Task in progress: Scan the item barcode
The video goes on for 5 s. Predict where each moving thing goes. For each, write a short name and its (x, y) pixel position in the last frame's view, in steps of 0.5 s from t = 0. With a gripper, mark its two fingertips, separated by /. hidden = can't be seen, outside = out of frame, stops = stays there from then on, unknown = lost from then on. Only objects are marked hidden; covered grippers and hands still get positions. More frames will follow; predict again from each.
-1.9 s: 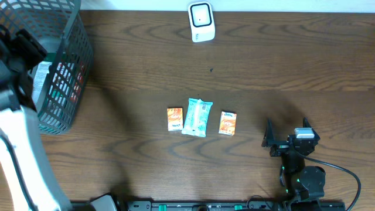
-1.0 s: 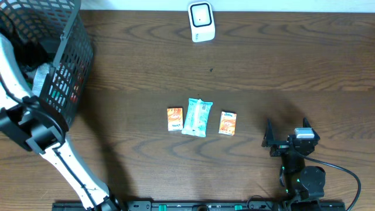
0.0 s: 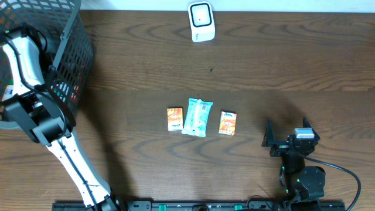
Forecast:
green 3M packet: (49, 86) (49, 86) (49, 86) (49, 86) (48, 86) (47, 86) (45, 85) (29, 72) (37, 56) (102, 61) (142, 101)
robot's left gripper: (45, 94)/(70, 86) (46, 95)/(70, 87) (49, 94)/(73, 86) (48, 96)/(72, 87) (49, 93)/(67, 87) (43, 95)/(67, 87) (50, 94)/(57, 91) (41, 80)/(42, 79) outside (101, 60)/(102, 59) (141, 96)/(143, 95)

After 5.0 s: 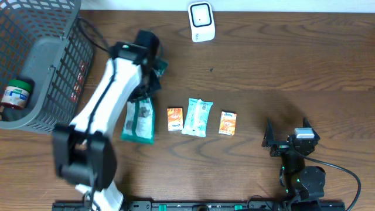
green 3M packet: (142, 101) (149, 111) (167, 108) (169, 107) stops
orange tissue pack: (175, 119) (175, 119) (190, 118) (196, 116) stops
light teal wipes pack: (197, 117) (197, 117) (207, 115) (213, 113) stops
orange tissue pack: (227, 123) (227, 123) (230, 123) (235, 122) stops
robot's left gripper: (141, 96)/(143, 95) (151, 110)/(152, 110) (171, 110)/(172, 109) (178, 106)/(183, 104) (151, 76)/(173, 70) (39, 40)/(63, 24) (14, 67)/(39, 47) (52, 82)/(74, 68) (59, 89)/(77, 78) (42, 93)/(60, 83) (54, 81)/(73, 71)

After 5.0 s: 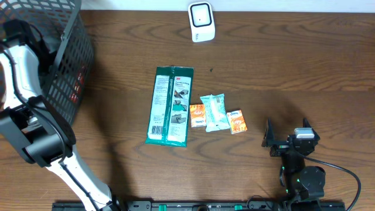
red stick sachet: (78, 83) (79, 84) (66, 86) (67, 86) (69, 86) (68, 86) (68, 86) (29, 47) (140, 53) (183, 77) (211, 105)
robot's left gripper: (54, 81)/(73, 71) (59, 91)/(78, 83) (47, 98)/(62, 84) (49, 88)/(61, 76) (59, 94)/(75, 85) (62, 90)/(67, 87) (67, 84)/(68, 83) (35, 46)/(36, 45) (139, 50)/(139, 49) (225, 101)/(226, 101) (234, 124)/(235, 124)

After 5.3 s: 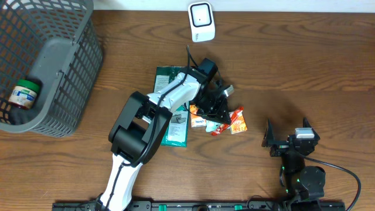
red stick sachet: (227, 121) (224, 128) (222, 135) (220, 139) (221, 139) (221, 139) (221, 138) hidden hidden hidden (217, 138)
robot's left gripper: (227, 123)/(230, 123) (213, 109)/(227, 112) (214, 110)/(227, 116) (216, 123)/(227, 128) (218, 142)/(229, 147) (219, 142)/(230, 147) (218, 140)/(229, 145) (215, 138)/(226, 143) (214, 137)/(225, 142) (213, 138)/(224, 143) (214, 137)/(219, 139)

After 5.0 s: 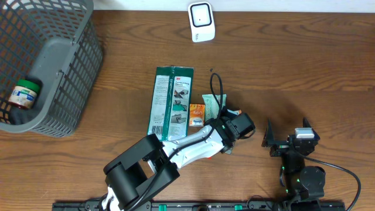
red stick sachet: (217, 138) (217, 142) (217, 142) (218, 142) (227, 132) (238, 123) (250, 119) (257, 118) stops
robot's left gripper: (214, 137)/(219, 139) (226, 132)/(232, 134) (211, 132)/(225, 136) (211, 141)/(225, 147) (219, 141)/(220, 141) (244, 108)/(245, 108) (236, 104)/(243, 104) (214, 85)/(230, 85) (79, 25)/(112, 18) outside/(10, 48) outside/(26, 75)

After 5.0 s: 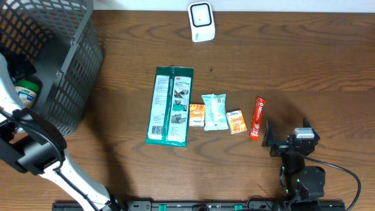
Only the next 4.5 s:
green-lidded jar: (25, 94) (25, 94) (25, 94) (25, 94) (25, 94) (26, 95) (25, 96) (26, 96) (32, 94) (33, 93)
robot's left gripper: outside/(26, 75) (14, 99)/(41, 87) (34, 96)/(54, 84) (12, 92)/(35, 82) (17, 100)/(40, 91) (19, 84)/(43, 75) (11, 95)/(39, 90) (9, 95)/(38, 90) (27, 100)/(50, 95) (23, 93)/(45, 84)

